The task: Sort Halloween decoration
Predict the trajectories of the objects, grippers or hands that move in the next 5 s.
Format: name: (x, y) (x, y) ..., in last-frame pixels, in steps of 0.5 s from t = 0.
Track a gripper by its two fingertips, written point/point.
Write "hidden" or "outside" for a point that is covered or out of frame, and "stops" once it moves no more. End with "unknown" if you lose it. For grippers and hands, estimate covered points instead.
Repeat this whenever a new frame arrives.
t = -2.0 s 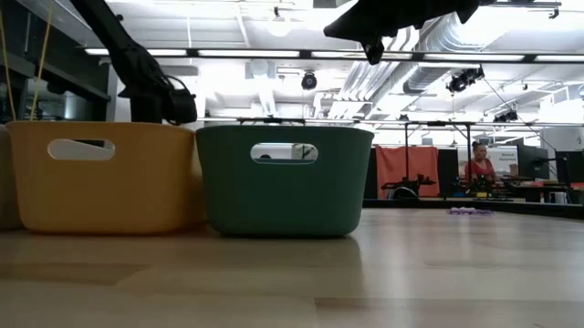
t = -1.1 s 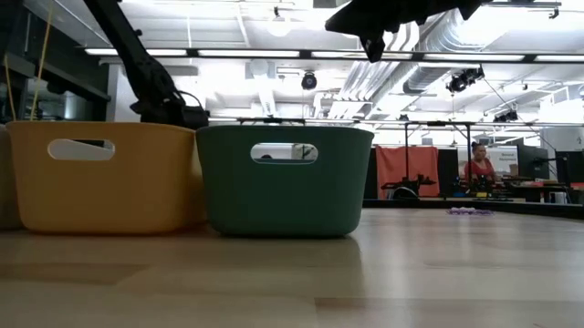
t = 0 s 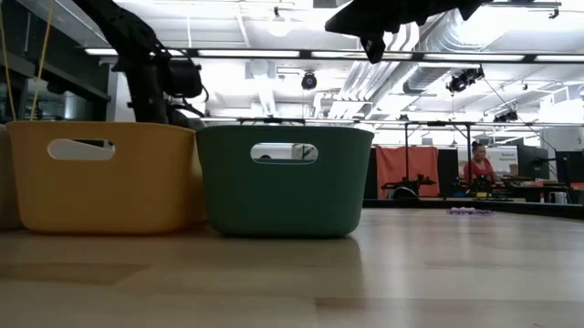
robot's left gripper: (158, 176)/(168, 175) (146, 195)/(153, 195) (151, 204)/(157, 204) (147, 210)/(152, 211) (151, 209)/(151, 209) (214, 105)/(214, 105) outside outside (295, 61)/(295, 60) (287, 168)/(287, 167) (287, 164)/(290, 157)
robot's right gripper: (326, 28)/(326, 28) (325, 29)/(325, 29) (325, 29)/(325, 29) (325, 29)/(325, 29) (325, 30)/(325, 30) (324, 32)/(324, 32) outside outside outside (347, 11)/(347, 11) (347, 15)/(347, 15)

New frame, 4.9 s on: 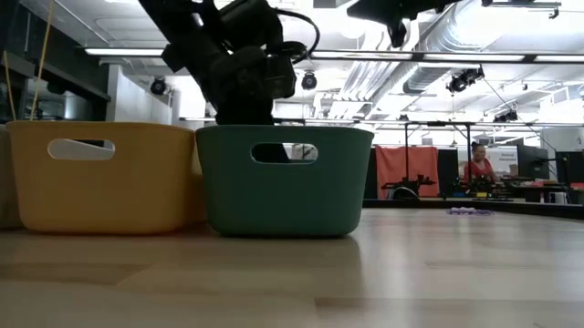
robot's left gripper: (286, 167)/(288, 162) (279, 45)/(284, 32) outside (243, 5)/outside outside outside outside (241, 1)/(241, 1) (241, 5)/(241, 5) (240, 11)/(240, 11) (240, 13)/(240, 13)
robot's right gripper: (347, 15)/(347, 15) (346, 13)/(346, 13) (345, 7)/(345, 7) (341, 3)/(341, 3) (341, 3)/(341, 3) (341, 3)/(341, 3) (343, 19)/(346, 33) (390, 88)/(403, 90) (433, 178)/(448, 177) (449, 205)/(465, 203) (451, 212)/(459, 211)

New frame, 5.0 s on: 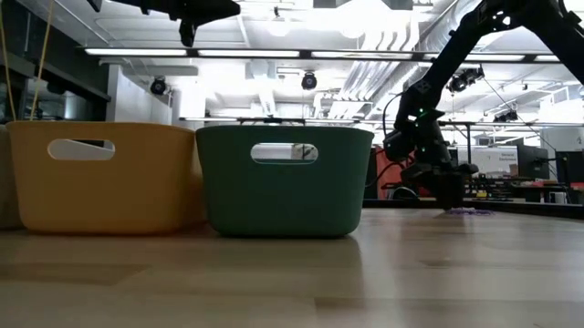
robot's left gripper: (240, 13)/(240, 13) (241, 3)/(241, 3) outside outside outside outside outside outside outside outside outside
robot's right gripper: (451, 212)/(459, 211) (450, 210)/(450, 210) (365, 143)/(365, 143) outside outside outside (288, 62)/(287, 62) (290, 180)/(290, 180) (293, 178)/(291, 180) (317, 81)/(315, 90) (328, 10)/(329, 25)

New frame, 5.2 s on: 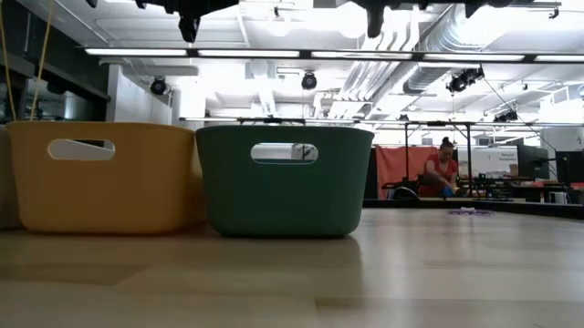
robot's left gripper: (240, 2)/(240, 2) (239, 5)/(239, 5) (221, 91)/(226, 87) (174, 173)/(186, 171) (173, 197)/(186, 197) (166, 197)/(175, 198) (168, 206)/(174, 207) (174, 189)/(181, 190) (147, 169)/(154, 168) (116, 178)/(116, 176) (105, 191)/(104, 189)
robot's right gripper: outside outside outside (326, 22)/(326, 22) (326, 25)/(326, 25) (328, 34)/(328, 34) (328, 33)/(328, 33) (328, 32)/(328, 32) (330, 40)/(330, 40) (332, 48)/(332, 48) (332, 49)/(332, 49)

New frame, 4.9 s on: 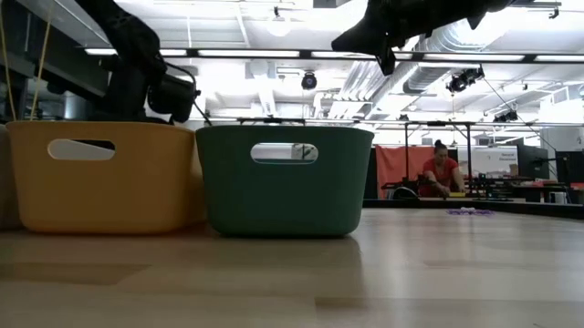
robot's left gripper: (104, 190)/(103, 188) (103, 191)/(97, 189) (128, 193)/(121, 191) (127, 199)/(121, 198) (127, 203)/(120, 203) (123, 207)/(120, 207) (110, 212)/(107, 213) (114, 211)/(114, 211) (125, 182)/(125, 182) (112, 178)/(112, 178) (109, 184)/(106, 179)
robot's right gripper: (332, 48)/(332, 48) (333, 53)/(333, 53) (333, 54)/(333, 54) (338, 64)/(338, 64) (340, 69)/(340, 69) (343, 75)/(343, 75) stops

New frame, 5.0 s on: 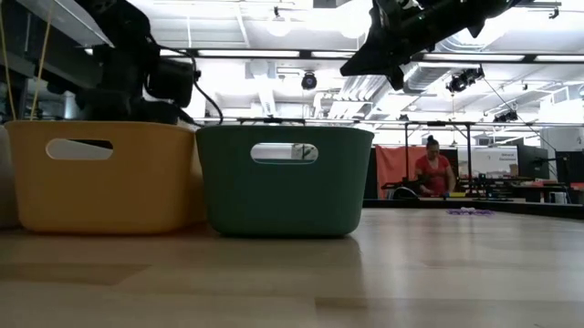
robot's left gripper: (109, 184)/(106, 179) (95, 207)/(91, 206) (124, 196)/(123, 196) (114, 203)/(117, 201) (118, 206)/(121, 207) (109, 214)/(112, 215) (114, 212)/(114, 212) (149, 172)/(149, 172) (244, 60)/(244, 60) (269, 3)/(269, 3) (289, 18)/(289, 18)
robot's right gripper: (341, 74)/(341, 74) (341, 74)/(341, 74) (343, 77)/(343, 77) (346, 82)/(346, 82) (346, 82)/(346, 82) (346, 82)/(346, 82) (346, 82)/(346, 82) (345, 81)/(345, 81) (331, 46)/(331, 46) (327, 9)/(327, 9) outside

